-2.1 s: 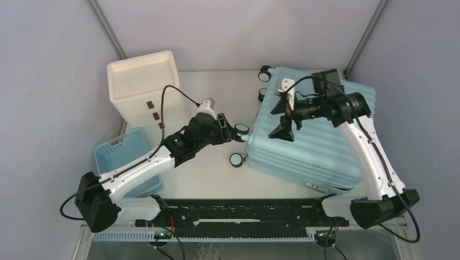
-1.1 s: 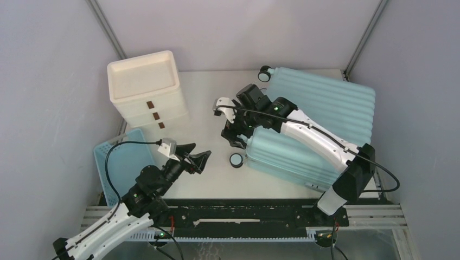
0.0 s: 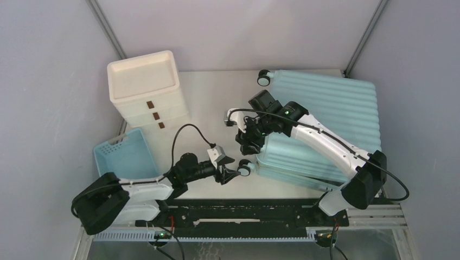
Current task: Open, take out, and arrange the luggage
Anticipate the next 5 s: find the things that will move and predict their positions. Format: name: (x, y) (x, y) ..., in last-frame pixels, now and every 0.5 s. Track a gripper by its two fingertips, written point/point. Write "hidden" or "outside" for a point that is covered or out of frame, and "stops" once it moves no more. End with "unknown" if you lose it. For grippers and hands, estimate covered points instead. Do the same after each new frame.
light blue suitcase: (317, 129) (317, 129) (317, 128) (318, 128) (319, 127) (319, 127) (319, 127) (319, 128) (321, 129) (325, 133) (327, 133)
robot's left gripper: (235, 161)/(240, 172) (250, 159)/(255, 171) (250, 159)/(256, 167) (255, 157)/(260, 164) (256, 161)/(256, 161) (254, 159)/(256, 160) (251, 156)/(253, 158) (254, 158)/(254, 158) (253, 158)/(253, 158) (255, 158)/(255, 158) (259, 157)/(259, 157)
robot's right gripper: (244, 152)/(245, 141) (242, 149)/(244, 140) (240, 147)/(243, 138) (240, 146)/(243, 136) (241, 144)/(244, 134) (241, 144)/(244, 135) (240, 145)/(244, 135) (240, 145)/(243, 136) (244, 150)/(246, 140) (249, 160)/(249, 149) (253, 164)/(252, 153)

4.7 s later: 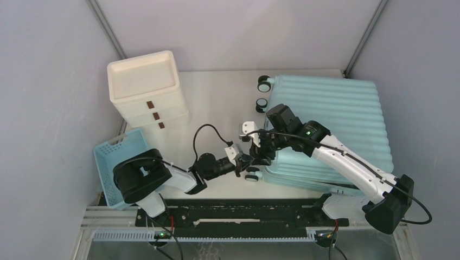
robot's left gripper: (257, 157)/(257, 157) (261, 153)/(261, 153) (261, 141)/(261, 141) (251, 127)/(254, 130) (255, 140)/(260, 154) (260, 135)/(265, 144) (269, 145)/(269, 145) (268, 143)/(268, 143) stops
robot's right gripper: (251, 162)/(251, 151) (256, 166)/(254, 154) (261, 171)/(258, 159) (262, 171)/(258, 159) (262, 171)/(258, 159) (262, 171)/(259, 159) (262, 171)/(259, 159) (261, 167)/(258, 155) (260, 162)/(258, 150) (259, 160)/(258, 147) (263, 160)/(261, 148)

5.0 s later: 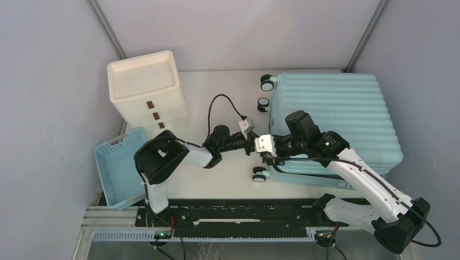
robot's left gripper: (268, 141)/(268, 141) (268, 141)/(268, 142) (261, 135)/(263, 142) (271, 139)/(270, 145) (272, 145)/(271, 148) (272, 145)/(272, 145) (269, 137)/(269, 137) (268, 127)/(268, 127) (267, 113)/(267, 113) (267, 101)/(267, 101) (267, 91)/(267, 91)

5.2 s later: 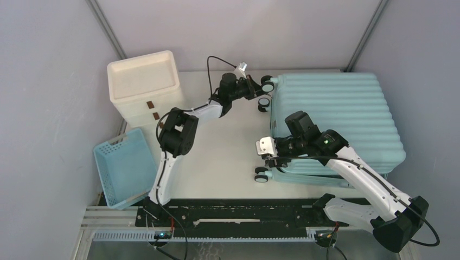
robot's left gripper: (267, 91)/(267, 91) (258, 97)/(260, 96) (259, 90)/(262, 90) (255, 95)/(258, 96) (235, 94)/(241, 98) (220, 109)/(228, 116) (218, 116)/(226, 124) (228, 117)/(235, 125) (241, 108)/(246, 117) (248, 105)/(252, 114) (251, 105)/(255, 112)
robot's right gripper: (265, 164)/(263, 152) (265, 165)/(263, 153) (265, 165)/(263, 153) (261, 163)/(258, 144) (254, 111)/(258, 91) (265, 90)/(268, 71) (269, 92)/(270, 75) (267, 88)/(268, 77) (262, 97)/(262, 87) (258, 98)/(257, 88) (254, 97)/(254, 88)

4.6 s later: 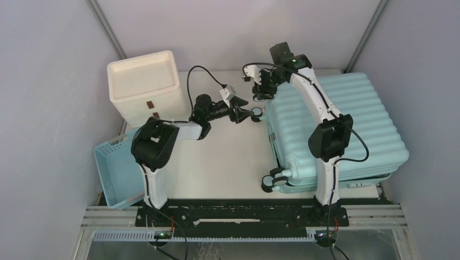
light blue suitcase: (330, 133) (327, 132) (313, 131) (302, 131) (297, 131) stops
robot's left gripper: (249, 103)/(254, 112) (250, 107)/(254, 114) (230, 121)/(236, 128) (220, 128)/(226, 135) (214, 124)/(221, 131) (216, 124)/(222, 132) (216, 121)/(223, 129) (223, 120)/(230, 127) (227, 119)/(234, 124) (231, 117)/(235, 120) (235, 119)/(235, 119)
robot's right gripper: (257, 98)/(257, 88) (253, 97)/(254, 88) (238, 100)/(239, 90) (213, 106)/(213, 91) (232, 128)/(222, 106) (254, 182)/(239, 164) (257, 194)/(242, 176) (255, 189)/(248, 178) (258, 185)/(251, 174) stops

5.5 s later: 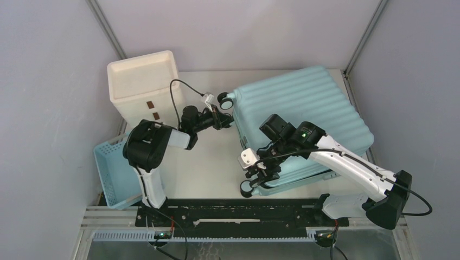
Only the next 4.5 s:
robot's left gripper: (234, 117)/(234, 117) (231, 114)/(231, 114) (232, 107)/(232, 107) (232, 104)/(232, 104) (235, 100)/(235, 100) (234, 100)/(234, 100) (235, 98)/(235, 98) (210, 93)/(216, 91) (206, 112)/(216, 118) (233, 152)/(238, 172)
robot's right gripper: (258, 182)/(252, 171) (258, 182)/(252, 171) (257, 178)/(251, 167) (257, 178)/(251, 167) (255, 174)/(250, 162) (255, 174)/(250, 162) (255, 173)/(250, 161) (255, 173)/(251, 161) (255, 171)/(249, 149) (268, 146)/(267, 123)

